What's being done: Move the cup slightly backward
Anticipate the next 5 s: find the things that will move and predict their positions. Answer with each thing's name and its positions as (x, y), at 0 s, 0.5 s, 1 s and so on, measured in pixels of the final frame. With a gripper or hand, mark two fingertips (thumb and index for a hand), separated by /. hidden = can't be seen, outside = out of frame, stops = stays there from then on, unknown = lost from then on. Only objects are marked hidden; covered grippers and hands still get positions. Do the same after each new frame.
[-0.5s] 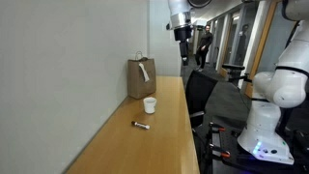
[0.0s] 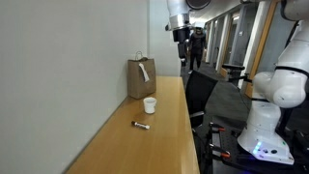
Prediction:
white mug with yellow print: (150, 105) (150, 105) (150, 105) (150, 105) (150, 105) (150, 105) (153, 105) (159, 105) (165, 107) (171, 108) (173, 109)
human hand on the left: outside outside outside (201, 51)/(202, 54) (198, 61)/(197, 64) (218, 68)/(217, 72) (242, 75)/(239, 80) outside outside outside outside
human hand on the right: (205, 49)/(205, 51) (209, 51)/(210, 54) (214, 53)/(214, 56) (218, 56)/(219, 59) (221, 60)/(222, 63) outside (305, 83)/(307, 87) outside outside outside outside
gripper: (184, 63)/(183, 66) (167, 73)/(164, 77) (157, 89)/(153, 94) (152, 95)/(148, 100) (152, 99)/(147, 105) (151, 107)/(149, 110) (150, 106)/(150, 107) (155, 106)/(155, 107) (166, 109)/(165, 110) (168, 109)/(167, 109) (170, 109)/(168, 110)

